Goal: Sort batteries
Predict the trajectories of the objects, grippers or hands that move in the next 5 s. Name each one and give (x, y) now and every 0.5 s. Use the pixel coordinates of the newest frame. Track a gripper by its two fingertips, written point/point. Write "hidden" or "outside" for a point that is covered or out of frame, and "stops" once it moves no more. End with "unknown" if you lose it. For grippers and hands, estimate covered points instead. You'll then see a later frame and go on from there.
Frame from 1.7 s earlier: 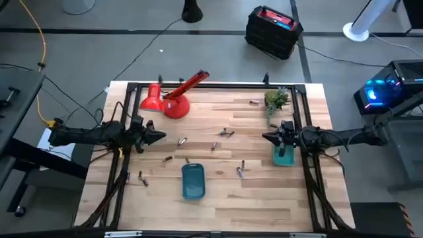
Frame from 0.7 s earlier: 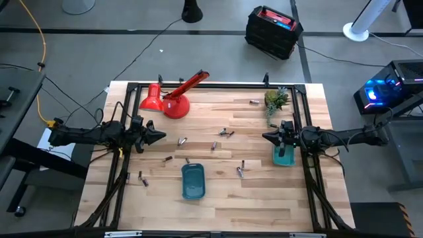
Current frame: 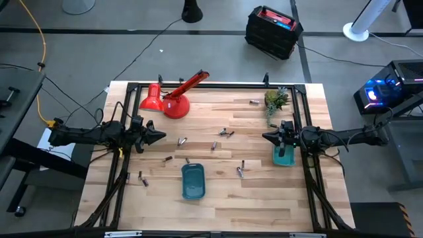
robot's left gripper: (165, 135)/(165, 135) (165, 135)/(165, 135) (162, 123)/(162, 123) (188, 116)/(188, 116) (192, 106)/(192, 106) (180, 129)/(180, 129) (184, 140)/(185, 144) (183, 135)/(187, 142) (183, 139)/(185, 143) (194, 143)/(194, 143) (191, 171)/(191, 173)
robot's right gripper: (262, 135)/(262, 135) (262, 135)/(262, 135) (262, 135)/(262, 135) (262, 135)/(262, 135) (280, 110)/(280, 110) (242, 112)/(242, 112) (236, 118)/(236, 118) (239, 113)/(239, 113) stops

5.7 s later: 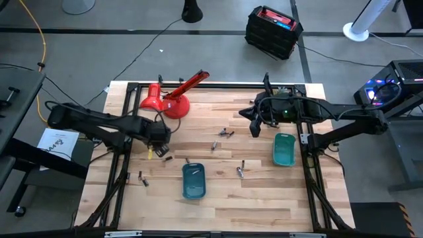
slim grey battery: hidden hidden hidden hidden hidden (189, 166) (196, 171) (199, 179) stops
robot's left gripper: (156, 139)/(161, 144) (156, 129)/(161, 134) (160, 127)/(165, 132) (163, 128)/(167, 132) (174, 139)/(174, 139) (186, 166)/(186, 166) (194, 170)/(192, 175) (192, 149)/(192, 158) (178, 140)/(180, 149) (164, 155)/(165, 163) (160, 164)/(162, 171)
robot's right gripper: (239, 113)/(239, 113) (239, 112)/(239, 112) (239, 111)/(239, 111) (239, 111)/(239, 111) (239, 111)/(239, 111) (238, 112)/(238, 112) (233, 116)/(233, 116) (236, 174)/(238, 167) (239, 173)/(242, 168) (242, 174)/(246, 171) (207, 171)/(208, 170)

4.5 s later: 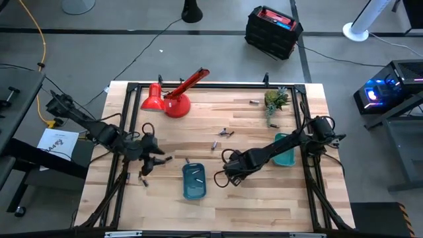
dark teal tray: (194, 181) (194, 181) (194, 181) (194, 181) (194, 182) (194, 182) (194, 182) (202, 181) (206, 181) stops
slim silver battery: (196, 172) (196, 172) hidden hidden hidden (192, 170) (192, 170) hidden (208, 170) stops
slim grey battery: (199, 181) (199, 181) hidden hidden hidden hidden hidden hidden (210, 175) stops
long silver battery: hidden hidden (193, 187) (191, 189) (190, 190) (188, 192) (188, 192) (195, 190) (207, 190) (212, 190) (212, 190)
dark grey battery: hidden hidden (243, 165) hidden hidden hidden hidden hidden (210, 178) stops
robot's left gripper: (164, 155)/(165, 163) (160, 164)/(162, 171) (164, 166)/(167, 172) (167, 159)/(171, 163) (168, 157)/(172, 162) (168, 157)/(172, 162) (169, 173)/(173, 178) (189, 181)/(189, 181) (186, 177)/(186, 177) (179, 163)/(179, 163) (177, 167)/(177, 167)
robot's right gripper: (242, 174)/(246, 171) (207, 171)/(208, 170) (198, 179)/(199, 172) (229, 150)/(232, 144) (242, 164)/(243, 157) (242, 164)/(242, 164) (206, 171)/(206, 171) (201, 178)/(201, 175) (214, 162)/(214, 154) (214, 147)/(212, 140) (218, 150)/(215, 145)

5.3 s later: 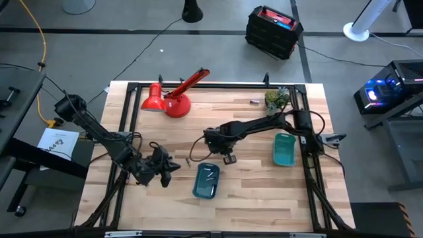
long silver battery: (212, 190) (212, 190) (212, 190) (212, 190) (212, 190) (212, 190) (212, 190) (212, 190) (210, 191) (205, 193) (204, 194)
slim silver battery: hidden hidden hidden (208, 184) (208, 184) (208, 184) (208, 184) (208, 184) (206, 183) (202, 181) (200, 180)
black and silver battery: (254, 102) (254, 102) (254, 102) hidden hidden hidden hidden hidden hidden (213, 172) (213, 172)
robot's left gripper: (180, 167)/(180, 167) (183, 159)/(183, 160) (183, 158)/(184, 162) (183, 160)/(184, 164) (183, 161)/(185, 165) (183, 161)/(185, 165) (181, 157)/(183, 162) (181, 155)/(183, 159) stops
robot's right gripper: (223, 152)/(223, 151) (209, 175)/(209, 173) (209, 175)/(209, 167) (239, 116)/(243, 109) (252, 103)/(256, 98) (252, 109)/(254, 105) (235, 119)/(236, 119) (208, 175)/(208, 174) (208, 170)/(208, 162) (223, 132)/(225, 125) (225, 133)/(224, 127)

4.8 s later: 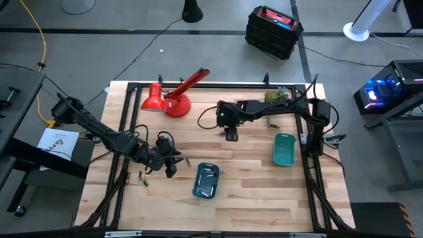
small silver battery: (223, 134) hidden hidden hidden hidden hidden hidden (212, 189) stops
slim black battery: (225, 131) hidden hidden hidden hidden hidden (227, 141) hidden hidden hidden hidden
robot's left gripper: (181, 154)/(183, 159) (181, 154)/(183, 158) (181, 154)/(183, 158) (181, 154)/(183, 158) (181, 154)/(183, 158) (184, 160)/(186, 164) (183, 162)/(184, 167) (173, 167)/(174, 172) (140, 183)/(144, 185) (142, 183)/(148, 184) (146, 180)/(150, 180)
robot's right gripper: (225, 130)/(225, 123) (225, 132)/(224, 126) (222, 134)/(221, 129) (216, 137)/(216, 132) (219, 139)/(220, 135) (212, 142)/(212, 142) (207, 180)/(207, 178) (199, 175)/(199, 166) (204, 165)/(204, 156) (203, 160)/(204, 152) (203, 160)/(204, 152)

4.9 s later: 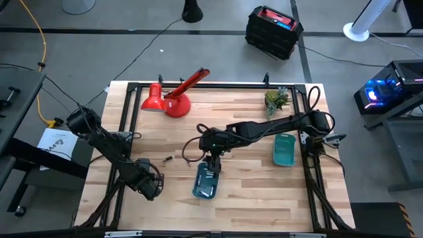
light teal tray: (284, 149) (284, 149) (284, 149) (284, 149) (276, 148) (256, 148) (230, 150) (222, 149) (214, 148) stops
slim black battery: hidden hidden hidden (227, 141) (227, 141) (227, 141) hidden hidden (219, 130) stops
slim black battery: hidden hidden hidden (237, 139) (237, 139) (237, 139) hidden hidden (223, 116) (224, 114) (225, 111)
thick black battery: hidden hidden (189, 154) (198, 134) (195, 129) (192, 133) (197, 140) (201, 145) (206, 149) (208, 147) (209, 143)
robot's left gripper: (143, 180)/(149, 180) (164, 173)/(165, 173) (199, 153)/(200, 154) (202, 136)/(203, 138) (192, 121)/(192, 122) (191, 136)/(191, 138) (198, 144)/(198, 145) (194, 140)/(194, 142) (206, 146)/(207, 149) (172, 149)/(176, 156) (164, 156)/(168, 162)
robot's right gripper: (204, 160)/(204, 152) (206, 158)/(207, 150) (218, 141)/(220, 132) (271, 143)/(272, 143) (286, 148)/(286, 148) (248, 147)/(248, 147) (210, 156)/(210, 156) (231, 137)/(231, 137) (247, 129)/(247, 129) (247, 129)/(247, 129) (244, 129)/(244, 129)

